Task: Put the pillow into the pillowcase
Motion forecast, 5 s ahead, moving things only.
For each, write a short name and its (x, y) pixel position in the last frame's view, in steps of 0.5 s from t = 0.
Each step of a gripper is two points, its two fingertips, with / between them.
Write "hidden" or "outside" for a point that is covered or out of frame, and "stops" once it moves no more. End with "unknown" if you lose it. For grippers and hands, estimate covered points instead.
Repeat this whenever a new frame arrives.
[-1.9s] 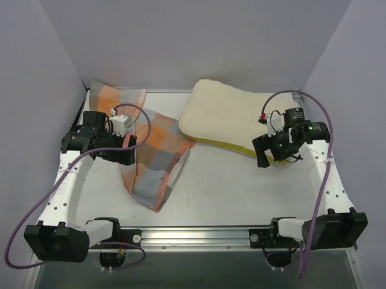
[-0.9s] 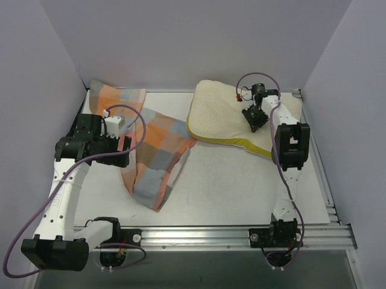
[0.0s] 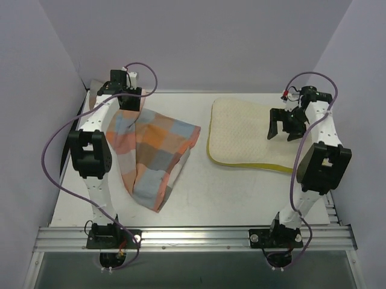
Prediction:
orange and blue checked pillowcase: (145, 144) (145, 144) (145, 144) (145, 144) (145, 144) (145, 144) (143, 144) (138, 144) (133, 144) (134, 150) (132, 149)
robot's left gripper: (127, 108)/(139, 110) (118, 103)/(128, 102) (127, 108)/(135, 107) (126, 107)/(134, 105) (126, 107)/(132, 105) (128, 107)/(133, 105) (126, 108)/(131, 107) (126, 108)/(126, 108) (55, 140)/(55, 140) (78, 161)/(89, 161) (146, 173)/(147, 174)
robot's right gripper: (268, 138)/(288, 140) (267, 156)/(287, 158) (268, 163)/(289, 165) (268, 164)/(289, 165) (269, 164)/(290, 165) (269, 164)/(290, 165) (269, 164)/(290, 165) (269, 164)/(289, 165) (264, 163)/(283, 163) (260, 163)/(277, 164) (263, 168)/(281, 168)

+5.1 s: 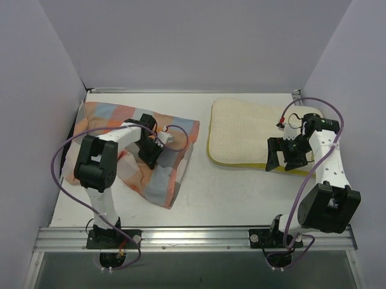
cream pillow with yellow edge: (267, 136) (267, 136) (267, 136) (267, 136) (267, 136) (267, 136) (267, 136) (267, 136) (267, 137) (263, 142) (247, 155)
orange and blue checked pillowcase: (131, 148) (132, 136) (132, 136) (132, 136) (131, 139) (131, 142) stops
robot's left gripper: (153, 168)/(153, 168) (159, 137)/(168, 142) (177, 129)/(184, 132) (184, 134)/(186, 135) (179, 142)/(179, 142) (158, 139)/(158, 139) (159, 135)/(171, 139) (158, 136)/(171, 141) (157, 138)/(171, 143) (156, 138)/(169, 142) (166, 142)/(166, 142)
robot's right gripper: (266, 169)/(285, 169) (268, 172)/(287, 172) (267, 172)/(286, 172) (266, 174)/(285, 175) (266, 174)/(285, 174) (265, 174)/(283, 175) (266, 165)/(286, 162) (259, 142)/(274, 127) (239, 138)/(246, 123) (239, 144)/(240, 143) (227, 156)/(227, 154)

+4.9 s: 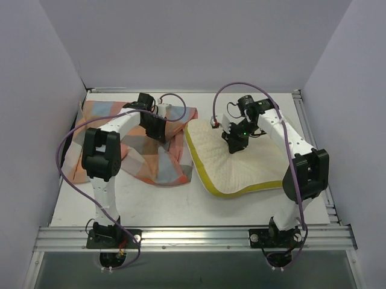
cream pillow with yellow edge: (248, 155) (240, 159) (233, 161) (229, 153) (227, 143) (221, 135) (217, 135) (217, 135) (217, 135) (217, 135) (217, 146)
orange and blue checked pillowcase: (131, 142) (130, 143) (130, 143) (129, 143) (128, 143) (128, 141) (125, 136) (124, 137) (124, 137) (124, 138) (128, 151)
robot's left gripper: (165, 142)/(165, 142) (168, 142)/(168, 142) (168, 147)/(168, 147) (169, 151)/(169, 151) (167, 151)/(167, 151) (165, 155)/(165, 155) (177, 156)/(177, 156) (155, 156)/(161, 161) (157, 150)/(165, 153) (172, 153)/(172, 153) (178, 147)/(178, 147)
robot's right gripper: (230, 153)/(230, 151) (219, 168)/(218, 166) (210, 162)/(210, 161) (203, 142)/(203, 141) (197, 141)/(198, 140) (196, 131)/(197, 130) (193, 130)/(194, 130) (193, 130)/(195, 130) (193, 130)/(195, 130) (194, 130)/(195, 130) (190, 143)/(191, 143)

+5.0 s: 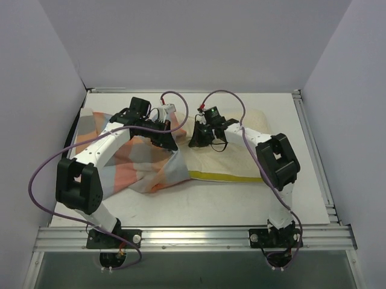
cream pillow with yellow edge: (217, 147) (219, 175) (219, 175) (215, 178) (213, 179) (212, 179) (209, 179) (214, 170) (216, 167) stops
orange and blue checked pillowcase: (128, 152) (125, 170) (125, 170) (122, 172) (119, 174) (119, 174) (119, 173) (131, 154) (138, 146) stops
robot's left gripper: (178, 148)/(178, 148) (152, 132)/(163, 135) (166, 123)/(176, 127) (174, 126)/(175, 127) (175, 122)/(186, 126) (155, 128)/(163, 132) (180, 129)/(180, 129) (207, 126)/(207, 126) (209, 118)/(218, 120) (137, 109)/(156, 119) (121, 141)/(141, 148)
robot's right gripper: (190, 146)/(191, 147) (187, 162)/(195, 164) (214, 132)/(231, 131) (221, 148)/(224, 148) (215, 147)/(216, 147) (215, 148)/(216, 148) (211, 148)/(212, 148) (218, 135)/(219, 136) (226, 130)/(231, 135) (231, 146)/(248, 141) (207, 193)/(217, 173)

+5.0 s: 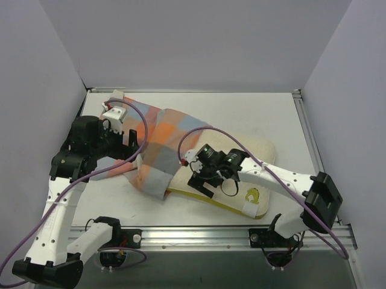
cream pillow with yellow edge: (217, 168) (217, 167) (215, 170) (214, 172) (216, 172) (207, 172) (200, 172) (203, 169) (203, 169) (198, 172) (197, 173)
orange and blue checked pillowcase: (139, 146) (138, 145) (135, 141) (134, 140) (134, 140) (130, 155) (126, 167) (125, 168) (125, 169) (122, 169) (121, 169)
robot's left gripper: (120, 142)/(140, 149) (122, 159)/(137, 171) (155, 185)/(146, 206) (170, 179)/(161, 191) (159, 182)/(155, 185) (194, 186)/(194, 186) (189, 193)/(182, 207) (175, 136)/(187, 147) (180, 140)/(187, 145) (180, 138)/(185, 141) (171, 138)/(178, 143)
robot's right gripper: (205, 193)/(215, 172) (200, 182)/(201, 180) (194, 176)/(196, 174) (195, 181)/(196, 179) (196, 179)/(197, 178) (188, 178)/(190, 177) (188, 183)/(194, 182) (223, 135)/(238, 137) (232, 144)/(246, 148) (233, 149)/(242, 152) (232, 151)/(243, 154)

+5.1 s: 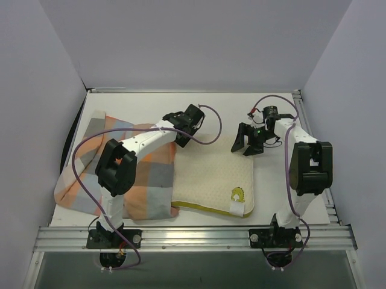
cream pillow with yellow edge: (197, 173) (197, 173) (197, 173) (197, 173) (199, 174) (201, 174) (203, 174) (201, 174) (196, 175) (205, 171) (206, 170)
orange and blue checked pillowcase: (121, 169) (121, 169) (121, 169) (121, 169) (125, 165) (131, 161) (135, 158) (133, 159) (128, 159) (139, 156) (141, 156)
robot's left gripper: (171, 137)/(179, 142) (168, 130)/(178, 137) (176, 132)/(186, 140) (174, 134)/(179, 138) (204, 137)/(204, 137) (197, 137)/(197, 137) (189, 112)/(199, 119) (197, 129)/(206, 135) (214, 132)/(214, 132) (165, 114)/(180, 118) (110, 126)/(128, 132)
robot's right gripper: (232, 151)/(244, 155) (239, 153)/(255, 159) (237, 158)/(250, 165) (237, 158)/(249, 164) (236, 156)/(237, 157) (244, 159)/(244, 159) (250, 152)/(260, 151) (229, 150)/(236, 151) (228, 148)/(229, 148) (243, 137)/(256, 137) (198, 203)/(204, 182)

